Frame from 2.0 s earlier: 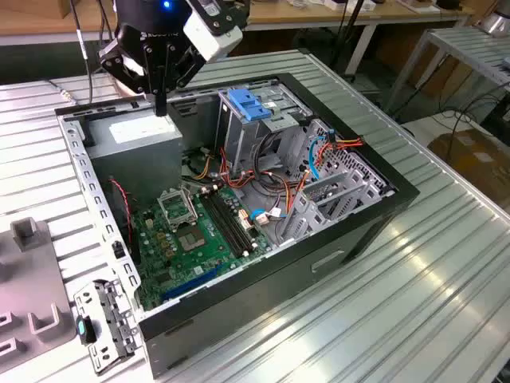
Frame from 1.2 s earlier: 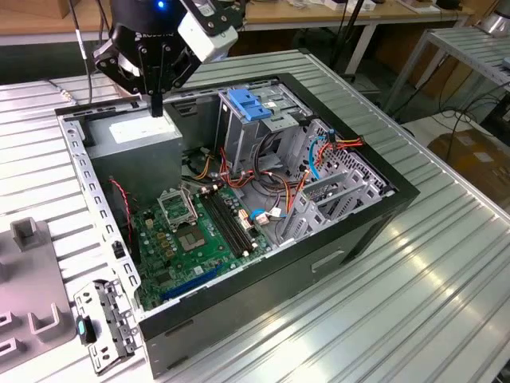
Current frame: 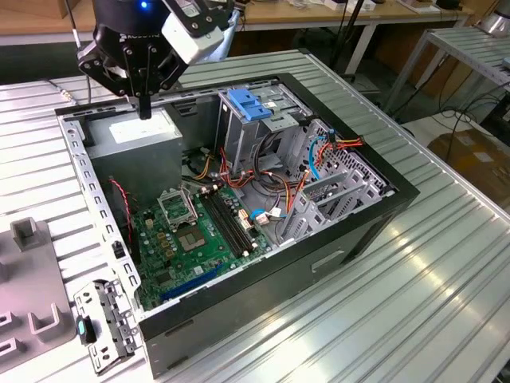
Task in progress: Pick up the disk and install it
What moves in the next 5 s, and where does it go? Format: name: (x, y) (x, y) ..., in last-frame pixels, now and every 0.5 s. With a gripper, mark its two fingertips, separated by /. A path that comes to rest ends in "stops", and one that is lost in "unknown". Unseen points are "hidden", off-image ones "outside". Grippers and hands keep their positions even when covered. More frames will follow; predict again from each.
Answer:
gripper: (148, 117)/(147, 117) (141, 118)/(141, 118) (136, 119)/(135, 119) (130, 120)/(130, 120) (125, 121)/(124, 122) (120, 122)/(119, 123) (114, 124)/(114, 124) (109, 125)/(109, 125) (102, 126)/(101, 127) (95, 128)/(94, 128) (85, 130)/(85, 130)

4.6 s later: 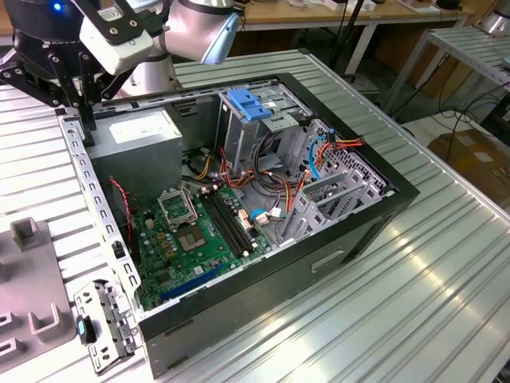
gripper: (93, 128)/(92, 128) (84, 130)/(84, 130) (77, 132)/(76, 132) (69, 134)/(68, 134) (61, 135)/(61, 135) (59, 136)/(58, 136) (58, 136)/(57, 136) (56, 136)/(55, 136) (53, 137)/(53, 137) (51, 138)/(50, 138) (47, 138)/(47, 138)

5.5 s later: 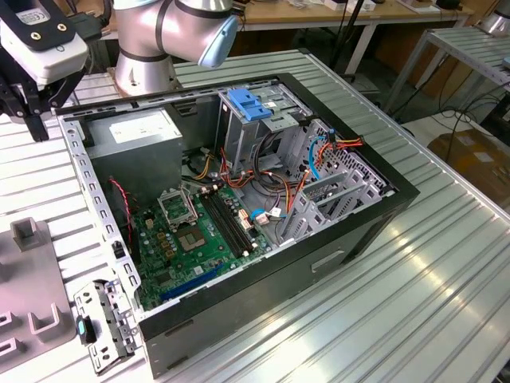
gripper: (44, 139)/(44, 139) (42, 139)/(41, 140) (40, 140)/(39, 140) (38, 140)/(37, 140) (35, 141)/(34, 141) (32, 142)/(32, 142) (29, 142)/(28, 142) (25, 143)/(24, 143) (20, 144)/(20, 144) (14, 145)/(14, 146) (8, 147)/(7, 147)

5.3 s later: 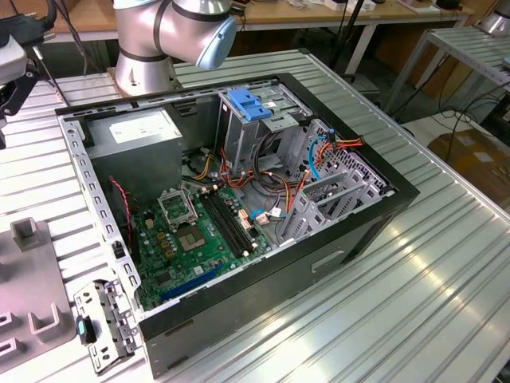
gripper: (2, 148)/(2, 148) outside outside outside outside outside outside outside outside outside outside

